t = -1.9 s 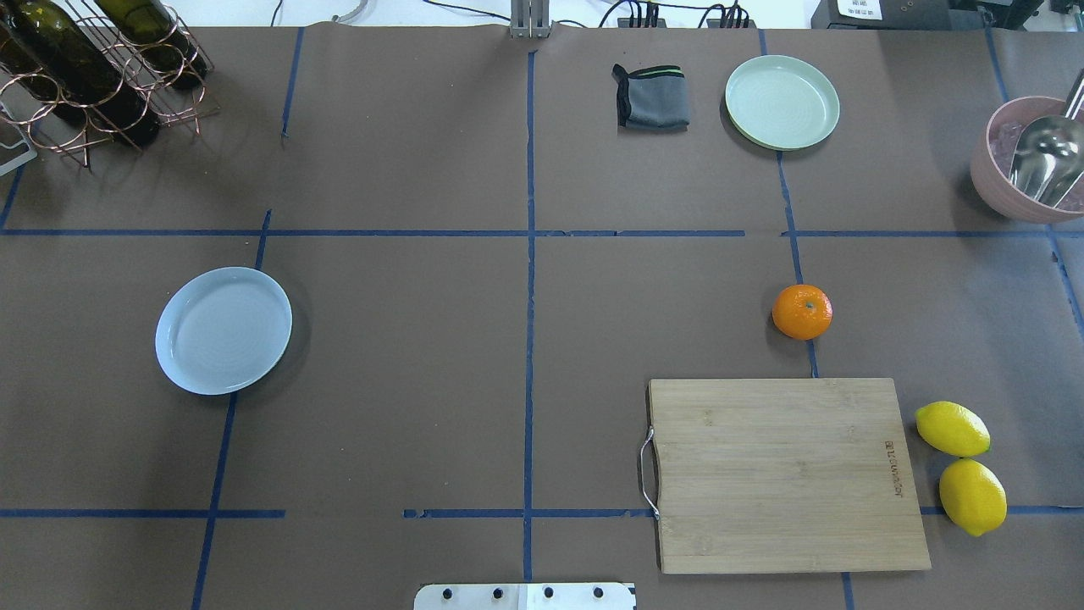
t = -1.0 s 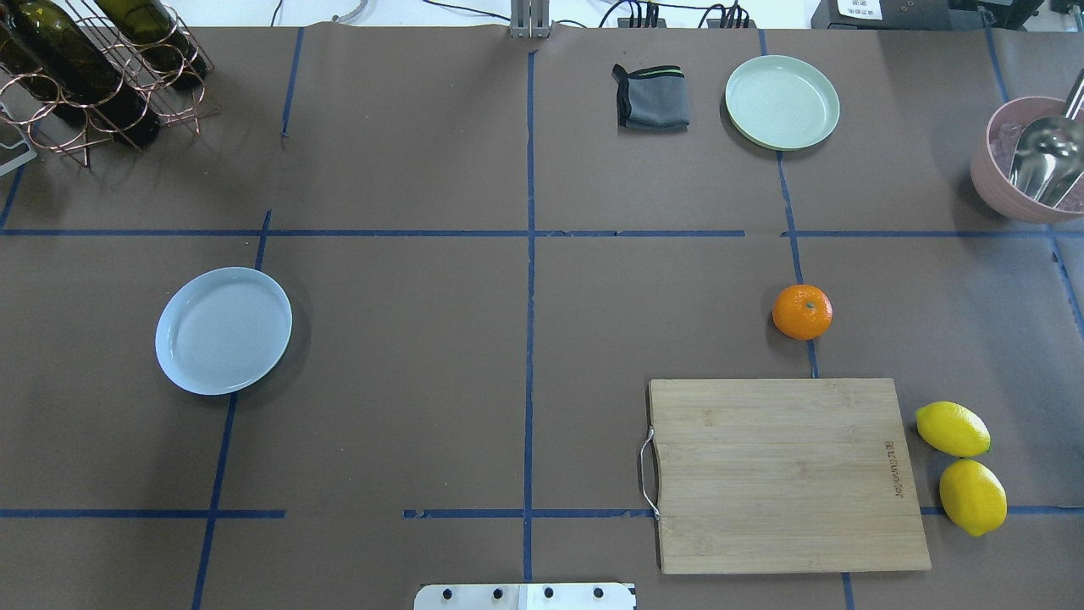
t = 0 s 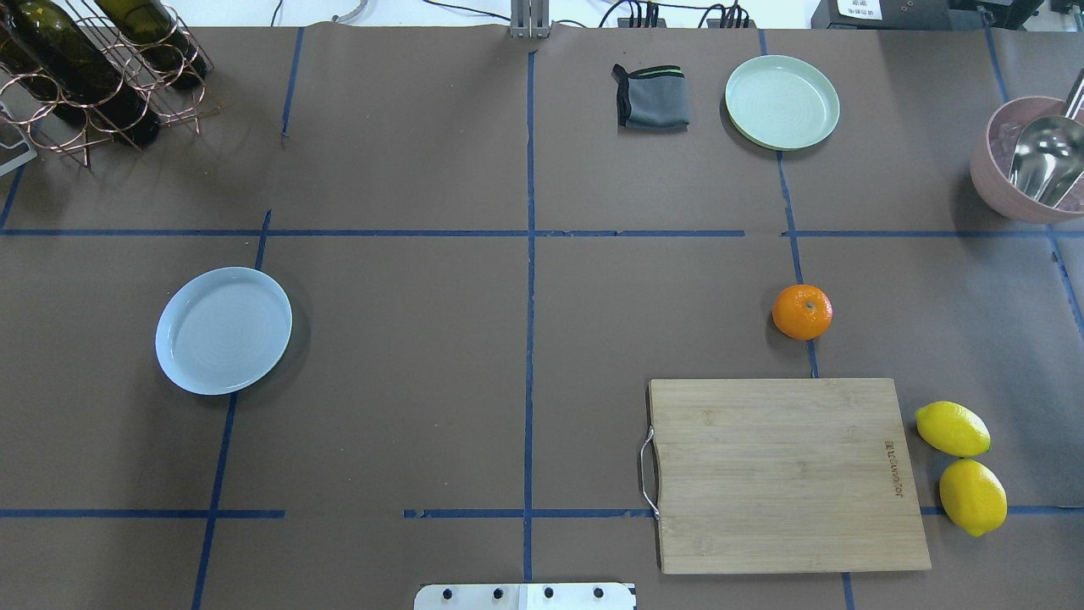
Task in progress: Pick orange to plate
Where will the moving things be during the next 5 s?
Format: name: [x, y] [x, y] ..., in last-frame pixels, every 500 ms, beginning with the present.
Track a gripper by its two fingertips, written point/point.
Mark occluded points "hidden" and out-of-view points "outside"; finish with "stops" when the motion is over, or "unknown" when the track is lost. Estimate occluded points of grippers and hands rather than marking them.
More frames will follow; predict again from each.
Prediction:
light blue plate: [224, 330] [224, 330] [224, 330] [240, 322] [300, 293] [359, 264] [420, 274] [481, 292] [535, 308] stops
robot's left gripper: outside [51, 279]/[94, 285] [137, 319]/[167, 319] [160, 323]/[184, 323] [189, 316]/[190, 316] [289, 266]/[290, 266] [428, 246]/[429, 246] [476, 298]/[478, 298] [474, 305]/[477, 304] [426, 289]/[480, 291] [282, 210]/[342, 232]

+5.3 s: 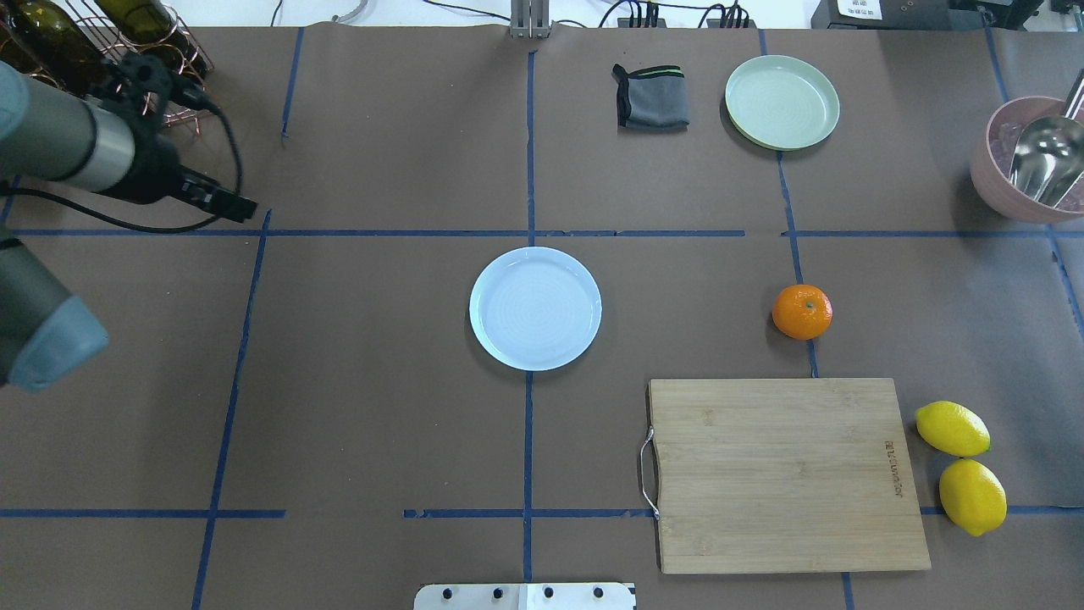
orange: [801, 312] [801, 312] [801, 312] [801, 312] [801, 312] [801, 312] [801, 312] [801, 312] [801, 312] [785, 305] [695, 284]
robot's left gripper: [161, 173]/[217, 206] outside outside outside outside outside stops
robot's right gripper: outside outside outside [1045, 222]/outside [852, 241]/[910, 219] [770, 274]/[827, 258] [778, 297]/[835, 281] [774, 311]/[830, 295] [771, 320]/[827, 303] [760, 315]/[807, 300] [629, 278]/[683, 271]

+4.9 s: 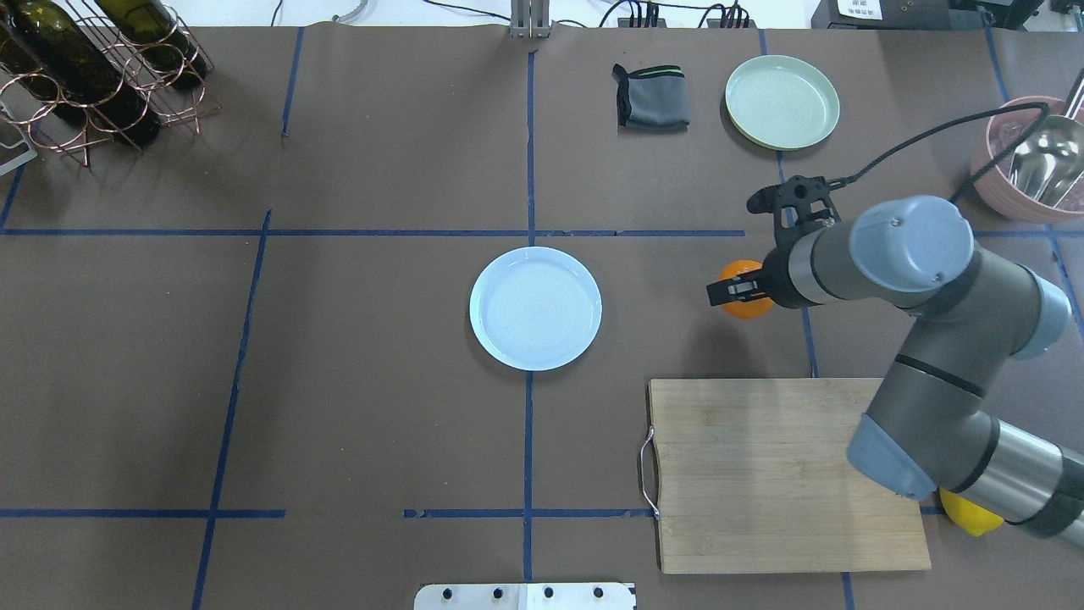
orange: [747, 288] [592, 285] [548, 301] hidden [540, 305] stops
robot's right gripper: [664, 282]/[716, 274] [535, 283]/[590, 281] [513, 303]/[564, 301] [504, 304]/[565, 302] [540, 256]/[603, 251] [723, 194]/[781, 173] [968, 187]/[1023, 159] outside outside outside outside

